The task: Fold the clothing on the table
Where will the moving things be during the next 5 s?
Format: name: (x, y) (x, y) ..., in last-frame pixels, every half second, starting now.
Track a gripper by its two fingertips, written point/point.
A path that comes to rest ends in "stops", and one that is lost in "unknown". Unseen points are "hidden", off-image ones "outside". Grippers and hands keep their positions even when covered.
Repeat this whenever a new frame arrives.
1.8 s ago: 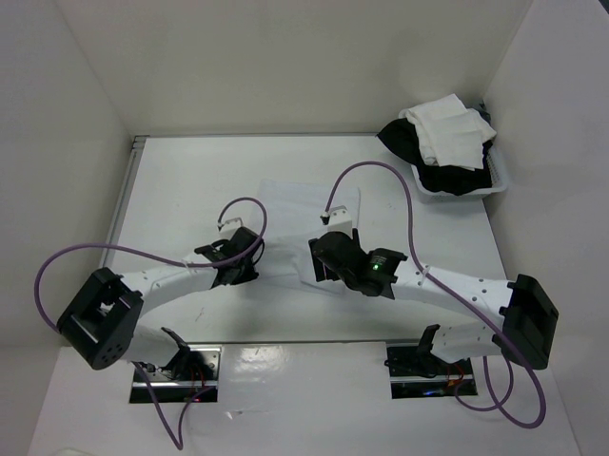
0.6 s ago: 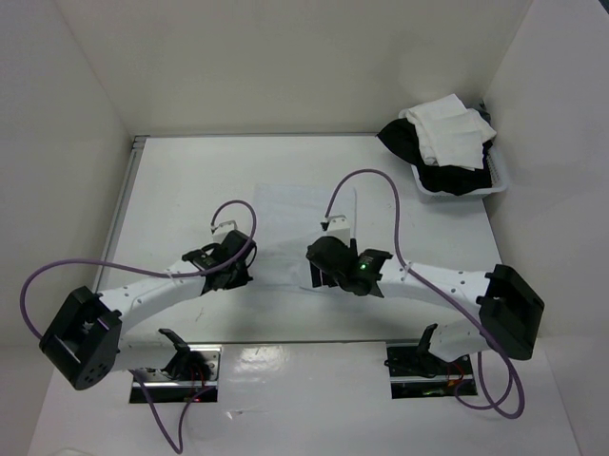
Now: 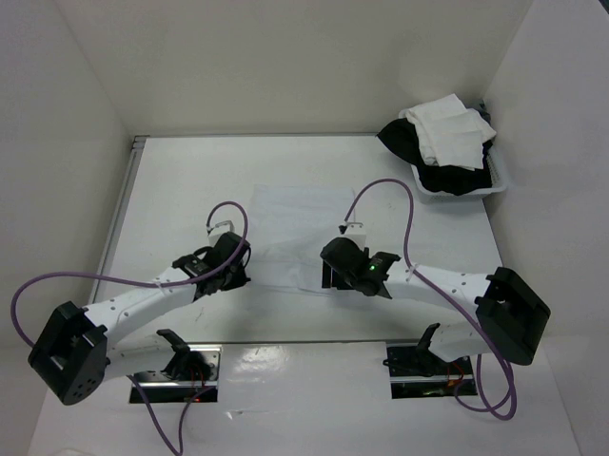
white cloth garment: (301, 239) (299, 243) (298, 247) (296, 251) (299, 250) (307, 233) (309, 224) stops
robot's left gripper: (243, 278)/(243, 278) (243, 279)/(243, 279) (243, 279)/(243, 279) (247, 282)/(247, 282) (246, 275)/(246, 275) (255, 241)/(255, 241) (259, 216)/(259, 216) (253, 211)/(253, 211) (256, 217)/(256, 217) (246, 207)/(268, 202) (240, 204)/(268, 197)
robot's right gripper: (326, 278)/(348, 278) (327, 283)/(349, 284) (336, 288)/(347, 289) (334, 300)/(334, 300) (334, 301)/(334, 301) (356, 253)/(356, 253) (356, 219)/(356, 219) (358, 206)/(358, 206) (350, 199)/(350, 199) (344, 191)/(357, 193) (339, 172)/(357, 175)

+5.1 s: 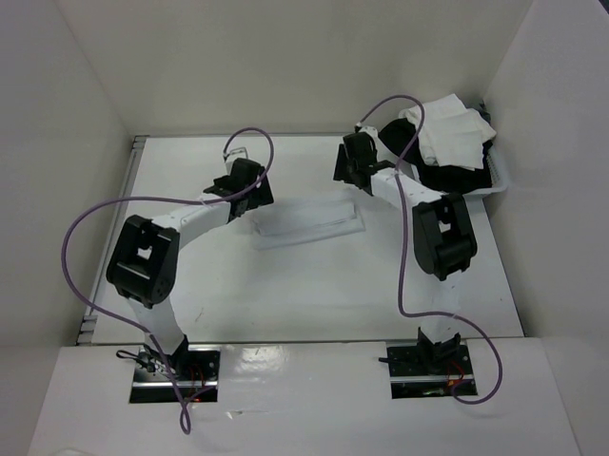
robot's left gripper: (238, 203)/(266, 196) (247, 231)/(276, 225) (246, 237)/(274, 230) (233, 225)/(261, 215) (214, 235)/(243, 223) (202, 234)/(231, 220) (196, 236)/(225, 221) (193, 237)/(221, 222) (193, 240)/(221, 224) stops
robot's right gripper: (340, 174)/(358, 177) (337, 212)/(355, 213) (340, 218)/(359, 219) (322, 227)/(344, 222) (304, 238)/(324, 227) (300, 229)/(321, 218) (291, 231)/(309, 218) (287, 230)/(306, 216) (285, 234)/(303, 220) (278, 231)/(296, 218) (282, 224)/(300, 212)

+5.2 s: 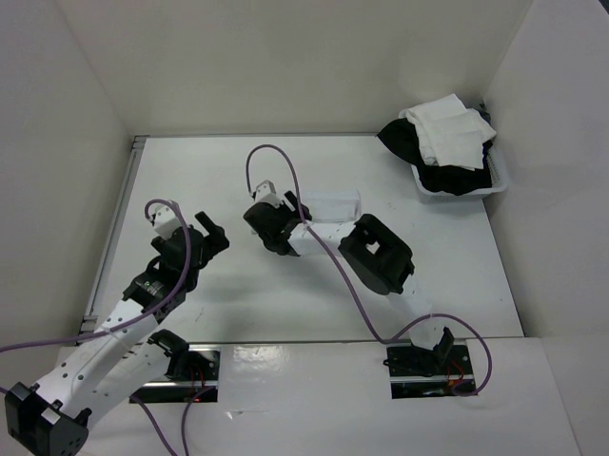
robot's left gripper: (192, 244)/(220, 228) (193, 245)/(221, 230) (195, 246)/(223, 231) (198, 248)/(226, 234) (199, 249)/(226, 235) stops
robot's right gripper: (288, 219)/(306, 208) (293, 207)/(312, 197) (298, 147)/(320, 141) (283, 163)/(304, 155) (264, 187)/(285, 174) (259, 179)/(280, 164) (259, 194)/(277, 176) (278, 201)/(300, 184) (283, 219)/(305, 203) (286, 227)/(306, 212) (287, 222)/(308, 208)

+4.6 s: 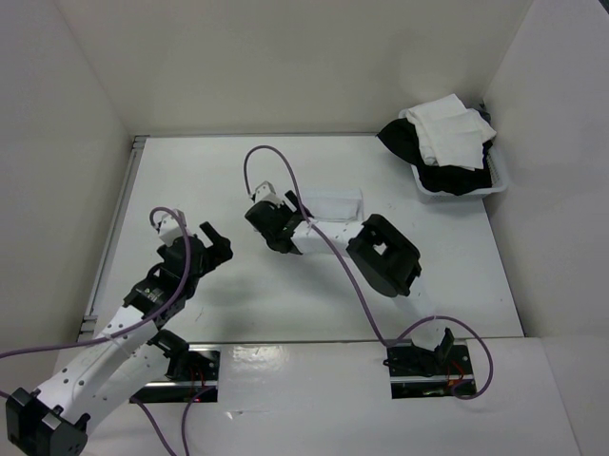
robot's left gripper: (199, 254)/(227, 240) (199, 254)/(227, 240) (200, 253)/(228, 239) (200, 255)/(228, 241) (200, 254)/(228, 240) (201, 253)/(229, 239) (203, 253)/(231, 240) (220, 252)/(248, 241) (245, 212)/(265, 204) (251, 223)/(272, 215) (259, 208)/(279, 203)
robot's right gripper: (287, 225)/(307, 210) (288, 221)/(308, 207) (291, 208)/(312, 195) (294, 209)/(314, 196) (295, 213)/(315, 200) (295, 177)/(317, 166) (301, 172)/(323, 161) (318, 202)/(337, 196) (349, 214)/(360, 213) (354, 212)/(365, 212) (356, 213)/(364, 213)

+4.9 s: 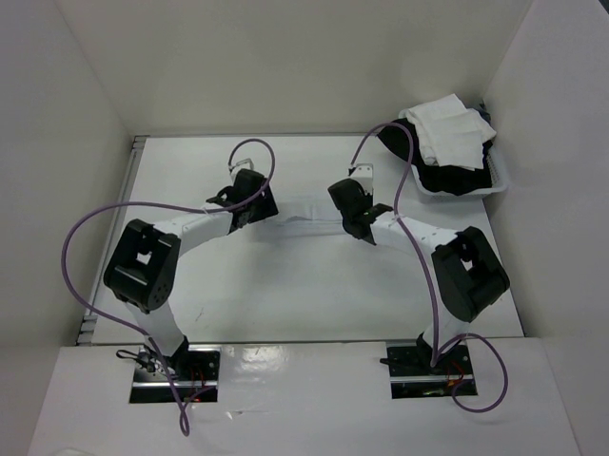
robot's left gripper: (254, 215)/(275, 208) (264, 216)/(280, 213) (262, 219)/(277, 216) (260, 223)/(275, 220) (260, 224)/(275, 221) (259, 224)/(273, 221) (261, 225)/(273, 223) (267, 223)/(270, 222) (267, 214)/(267, 214) (266, 188)/(268, 188) (251, 189)/(278, 182)
robot's right gripper: (356, 212)/(364, 213) (357, 213)/(365, 213) (357, 213)/(364, 213) (357, 213)/(364, 214) (355, 212)/(362, 212) (352, 212)/(357, 212) (355, 214)/(359, 214) (359, 214)/(359, 214) (358, 207)/(358, 207) (362, 175)/(362, 175) (347, 172)/(365, 173)

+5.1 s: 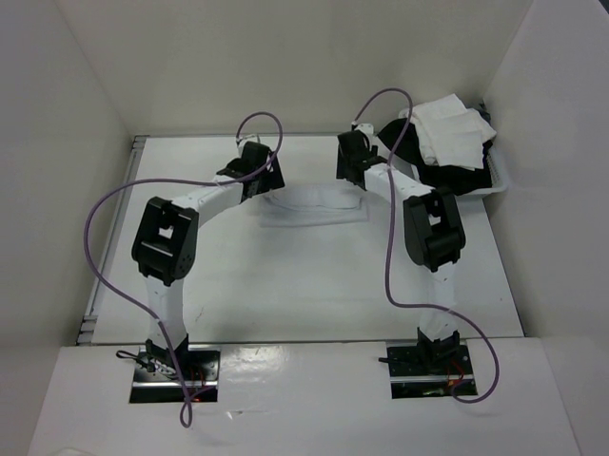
white cloth garment: (314, 206) (314, 206) (314, 206) (314, 206) (314, 206) (314, 206) (314, 206) (315, 204) (317, 200) (319, 197) (321, 192)
robot's left gripper: (251, 189)/(278, 182) (247, 207)/(275, 200) (258, 212)/(285, 206) (250, 214)/(276, 206) stops
robot's right gripper: (347, 173)/(366, 174) (344, 196)/(364, 196) (350, 207)/(369, 206) (357, 201)/(368, 202) (354, 200)/(361, 201) (354, 202)/(360, 203) (357, 205)/(357, 205) (352, 176)/(352, 176) (329, 166)/(329, 166) (354, 159)/(354, 159) (351, 154)/(367, 168)

